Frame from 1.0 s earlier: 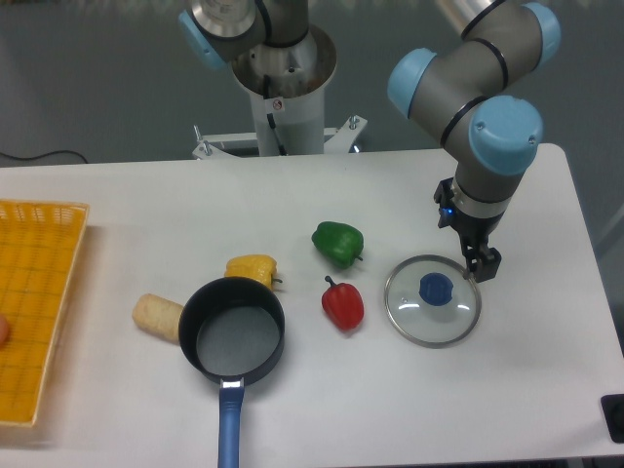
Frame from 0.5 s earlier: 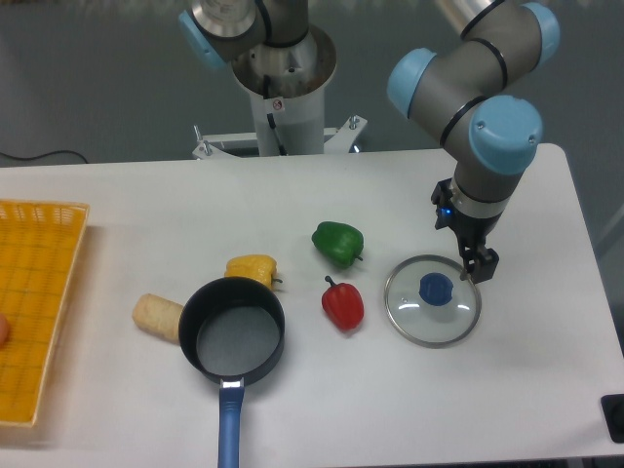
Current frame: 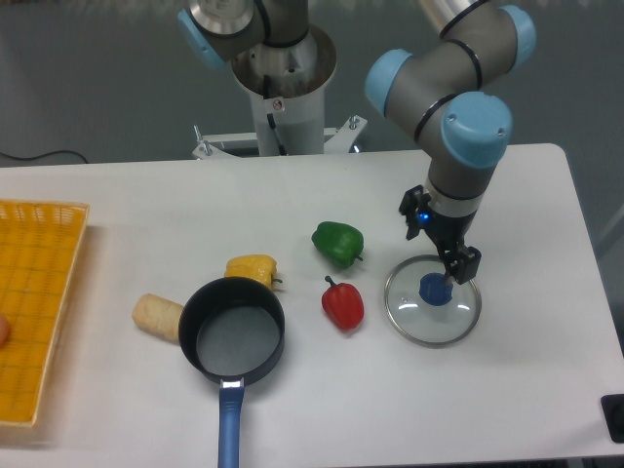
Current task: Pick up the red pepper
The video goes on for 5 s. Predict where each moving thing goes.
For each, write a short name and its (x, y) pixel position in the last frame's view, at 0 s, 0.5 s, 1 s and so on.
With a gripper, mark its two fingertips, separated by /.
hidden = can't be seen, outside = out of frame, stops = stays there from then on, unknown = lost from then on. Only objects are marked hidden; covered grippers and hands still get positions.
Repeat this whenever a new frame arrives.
red pepper: (343, 305) (343, 305) (343, 305) (343, 305) (343, 305) (343, 305) (343, 305) (345, 306) (349, 305) (359, 298) (371, 286)
gripper: (447, 279)/(415, 237) (437, 287)/(391, 256) (414, 286)/(362, 267) (386, 296)/(333, 298) (371, 306)/(321, 313) (369, 299)/(320, 307) (369, 300)/(320, 307) (361, 303)/(329, 308) (359, 304)/(337, 307) (371, 304)/(347, 307) (384, 288)/(359, 283)

